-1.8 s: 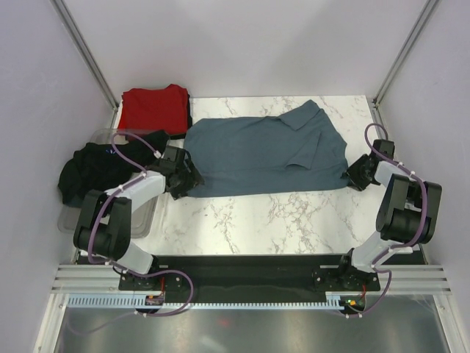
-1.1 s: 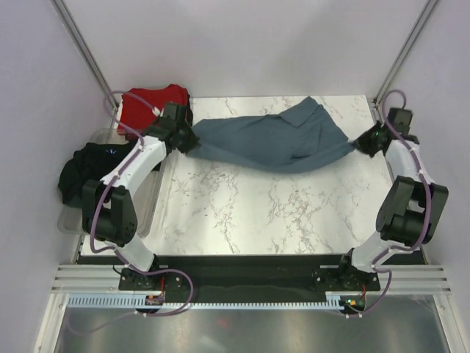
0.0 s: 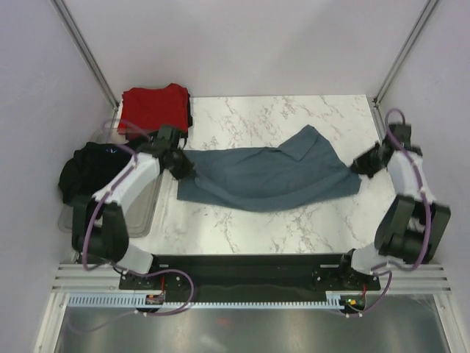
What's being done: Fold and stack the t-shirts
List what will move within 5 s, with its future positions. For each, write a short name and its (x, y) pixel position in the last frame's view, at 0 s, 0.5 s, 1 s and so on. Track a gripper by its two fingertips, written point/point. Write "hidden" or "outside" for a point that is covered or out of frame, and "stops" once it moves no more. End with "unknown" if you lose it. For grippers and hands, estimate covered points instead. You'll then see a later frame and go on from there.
blue-grey t-shirt: (272, 175) (294, 101) (271, 175) (272, 179) (274, 181) stops
robot's left gripper: (195, 177)/(195, 177) (181, 119)/(181, 119) (189, 212)/(189, 212) (189, 214)/(189, 214) (187, 223)/(197, 213) (187, 187)/(199, 178) (170, 165)/(182, 157) (167, 161)/(179, 153) (174, 153)/(186, 147) (191, 145)/(203, 141) (192, 146)/(203, 143)
robot's right gripper: (349, 169)/(349, 169) (377, 122)/(377, 122) (355, 193)/(355, 193) (358, 208)/(360, 212) (348, 199)/(358, 220) (329, 152)/(345, 168) (317, 112)/(333, 122) (310, 110)/(323, 117) (314, 116)/(314, 116) (316, 124)/(316, 124) (315, 120)/(315, 120)

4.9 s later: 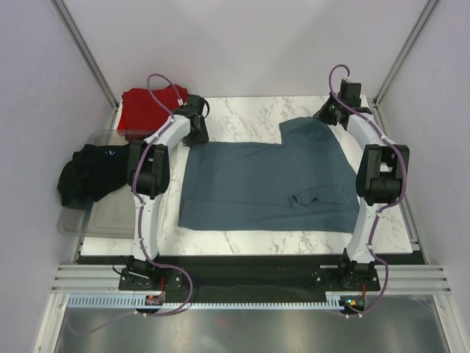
blue-grey t-shirt: (275, 182) (275, 184) (275, 184) (275, 184) (274, 189) (272, 195) (271, 197) (268, 199) stops
robot's left gripper: (192, 146)/(203, 143) (193, 144)/(204, 141) (195, 144)/(205, 142) (203, 145)/(204, 145) (199, 152)/(199, 152) (192, 159)/(192, 159) (189, 155)/(189, 155) (185, 160)/(185, 160) (178, 185)/(183, 185) (168, 189)/(187, 187) (202, 192)/(218, 192)
robot's right gripper: (316, 117)/(316, 117) (312, 126)/(312, 126) (310, 127)/(310, 127) (310, 132)/(310, 132) (318, 132)/(318, 132) (324, 152)/(324, 152) (331, 161)/(331, 161) (337, 173)/(337, 173) (344, 188)/(345, 189) (332, 179)/(351, 194) (303, 195)/(321, 209)

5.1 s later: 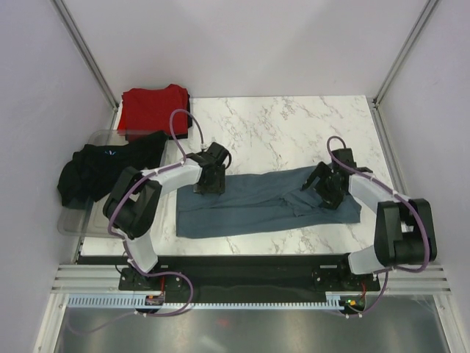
blue-grey t-shirt: (267, 201) (262, 178) (263, 175) (263, 175) (263, 175) (263, 175) (263, 175) (263, 175) (263, 175) (263, 175) (261, 165)
robot's left gripper: (204, 193)/(219, 193) (228, 214)/(242, 210) (249, 229)/(264, 224) (232, 211)/(248, 207) (214, 245)/(232, 241) (215, 251)/(232, 247) (216, 253)/(232, 250) (219, 245)/(235, 242) (229, 243)/(240, 240) (236, 244)/(236, 244) (237, 208)/(237, 208)
robot's right gripper: (302, 189)/(320, 204) (280, 125)/(294, 137) (252, 111)/(264, 121) (260, 101)/(276, 113) (287, 198)/(308, 208) (286, 233)/(308, 240) (288, 237)/(306, 243) (296, 236)/(302, 238) (299, 237)/(299, 237) (299, 239)/(299, 239) (296, 196)/(296, 196)

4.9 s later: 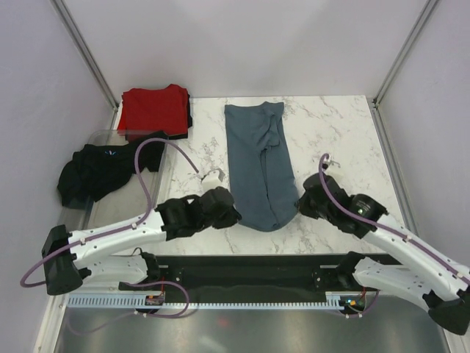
blue-grey t-shirt: (261, 167) (261, 152) (261, 151) (261, 149) (261, 149) (261, 149) (261, 149) (261, 149) (261, 149) (265, 159) (259, 190)
robot's left gripper: (239, 215)/(239, 215) (228, 174)/(228, 174) (230, 158)/(230, 158) (218, 140)/(230, 135) (220, 180)/(233, 176) (226, 192)/(239, 189) (226, 194)/(238, 190) (229, 196)/(240, 192) (239, 194)/(239, 194) (238, 198)/(238, 198) (238, 229)/(238, 229)
robot's right gripper: (297, 204)/(297, 204) (299, 159)/(299, 159) (292, 150)/(292, 150) (285, 120)/(298, 125) (294, 173)/(306, 178) (294, 185)/(302, 189) (296, 185)/(296, 186) (295, 185)/(295, 185) (294, 185)/(294, 185) (298, 197)/(298, 197) (310, 210)/(310, 210)

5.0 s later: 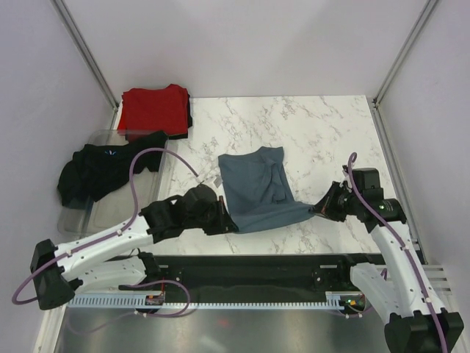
blue-grey t-shirt: (258, 193) (260, 186) (260, 183) (260, 174) (254, 166) (254, 166) (259, 171) (262, 172) (262, 172) (255, 165) (214, 130)
robot's left gripper: (237, 228)/(237, 228) (232, 204)/(232, 204) (224, 176)/(224, 176) (222, 160)/(222, 160) (209, 146)/(222, 138) (206, 164)/(221, 156) (208, 185)/(225, 179) (219, 165)/(236, 162) (228, 161)/(238, 158) (233, 151)/(233, 151) (207, 109)/(207, 109)
robot's right gripper: (311, 210)/(311, 210) (311, 190)/(311, 190) (299, 162)/(299, 162) (288, 142)/(288, 142) (274, 115)/(288, 125) (271, 137)/(283, 146) (278, 177)/(292, 184) (277, 145)/(296, 150) (272, 166)/(292, 169) (280, 179)/(300, 181) (285, 183)/(304, 183)

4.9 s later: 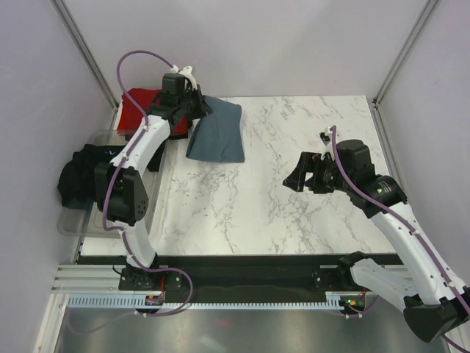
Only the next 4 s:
blue-grey t-shirt: (217, 132) (198, 114) (179, 95) (182, 99) (170, 99) (168, 100) (165, 101) (160, 105) (158, 107)
robot's left gripper: (211, 111)/(211, 111) (195, 100)/(195, 100) (175, 71)/(175, 71) (173, 75)/(173, 75) (159, 75)/(159, 75) (156, 74)/(156, 74) (147, 74)/(147, 74) (110, 87)/(128, 82) (115, 105)/(133, 95)
robot's right gripper: (284, 182)/(304, 183) (284, 184)/(304, 185) (283, 184)/(302, 184) (281, 185)/(300, 185) (280, 188)/(300, 187) (278, 190)/(297, 189) (271, 193)/(290, 194) (266, 192)/(285, 194) (263, 190)/(282, 191)

